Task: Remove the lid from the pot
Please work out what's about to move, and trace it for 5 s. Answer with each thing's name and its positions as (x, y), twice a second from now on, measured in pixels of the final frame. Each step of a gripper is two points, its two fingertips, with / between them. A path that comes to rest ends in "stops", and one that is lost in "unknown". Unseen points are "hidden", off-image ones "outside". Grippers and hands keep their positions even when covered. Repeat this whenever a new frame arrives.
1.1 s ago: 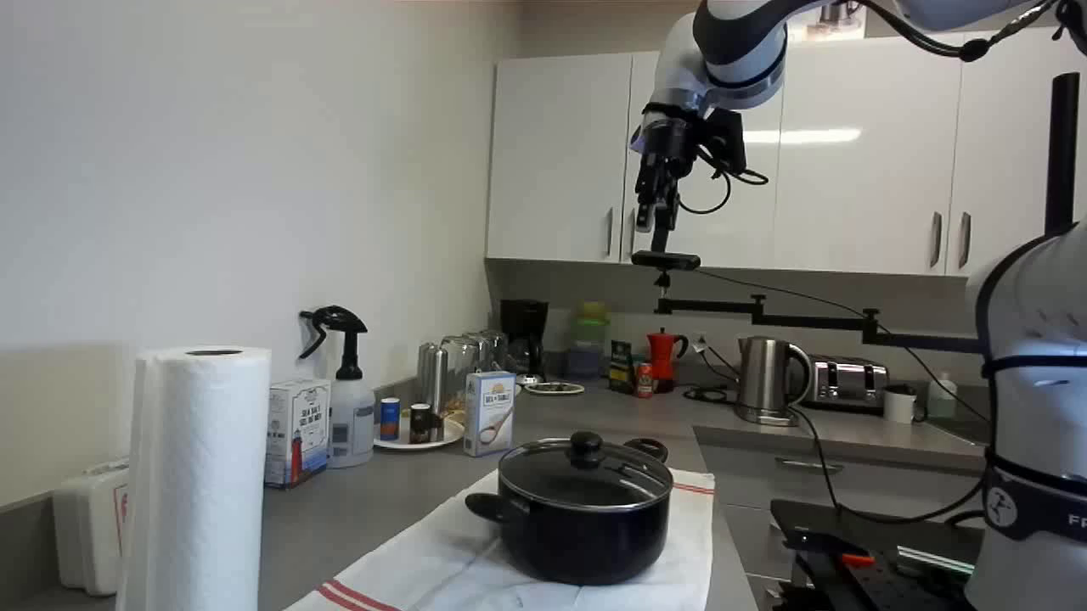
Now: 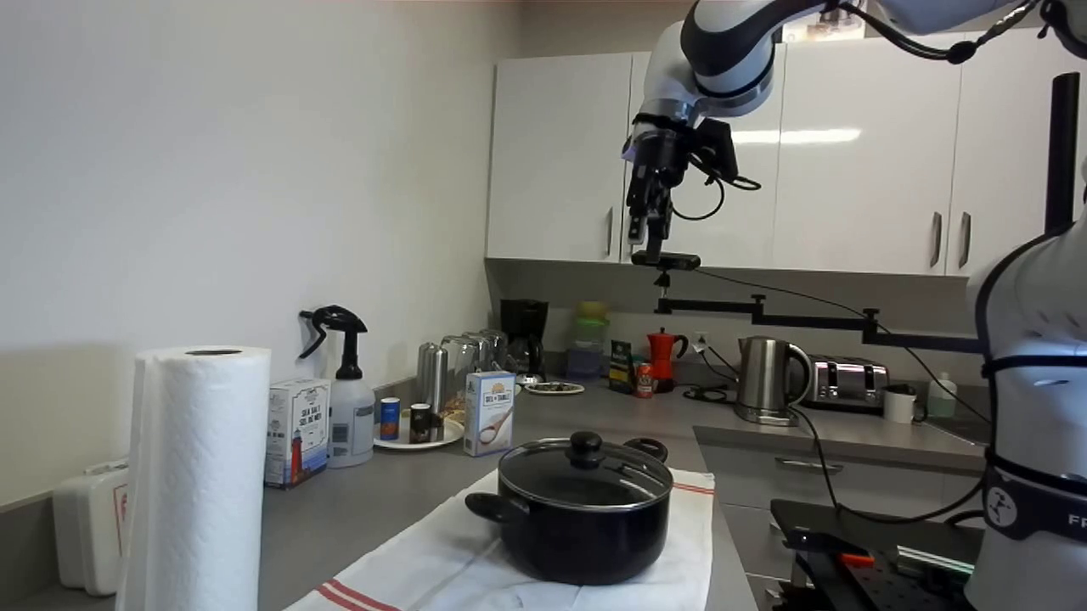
gripper: (650, 263)/(634, 248) (624, 301)/(601, 297) (603, 344)/(573, 350) (600, 377)/(566, 387) (595, 403)/(558, 412) (599, 424)/(561, 434) (604, 436)/(566, 447) (597, 445)/(576, 452) (597, 444)/(576, 450) (592, 424)/(573, 431) (583, 415)/(566, 423)

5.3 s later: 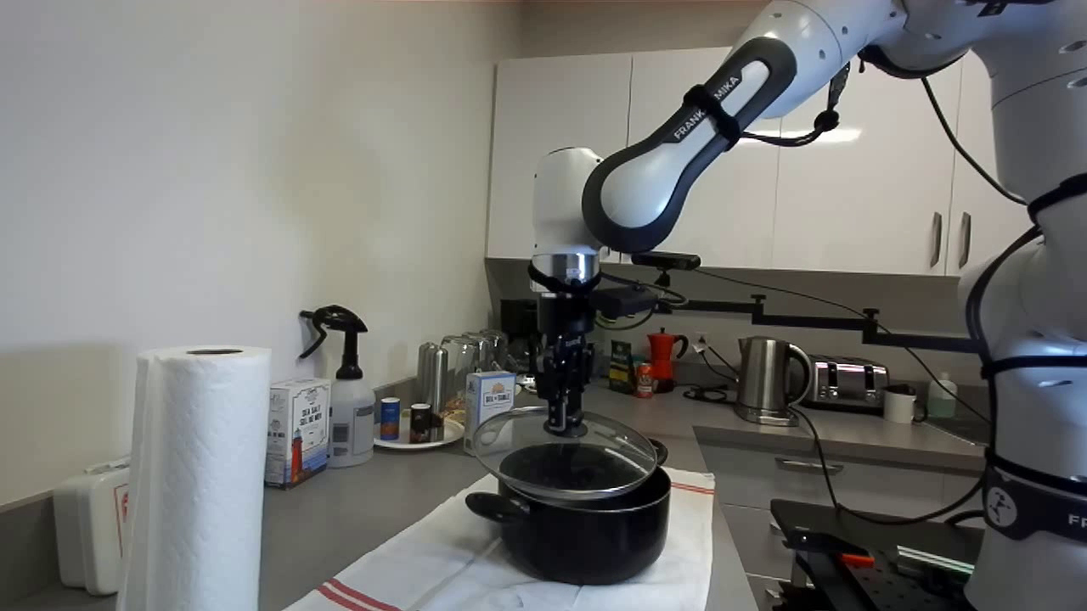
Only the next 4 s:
glass pot lid with black knob: (566, 451) (562, 467) (561, 507) (551, 568) (533, 604) (541, 609) (532, 609) stops
gripper: (573, 418)/(557, 428) (568, 424)/(557, 439) (569, 454)/(561, 475) (559, 510)/(551, 539) (550, 546)/(542, 581) (556, 585)/outside (549, 599)/outside outside outside

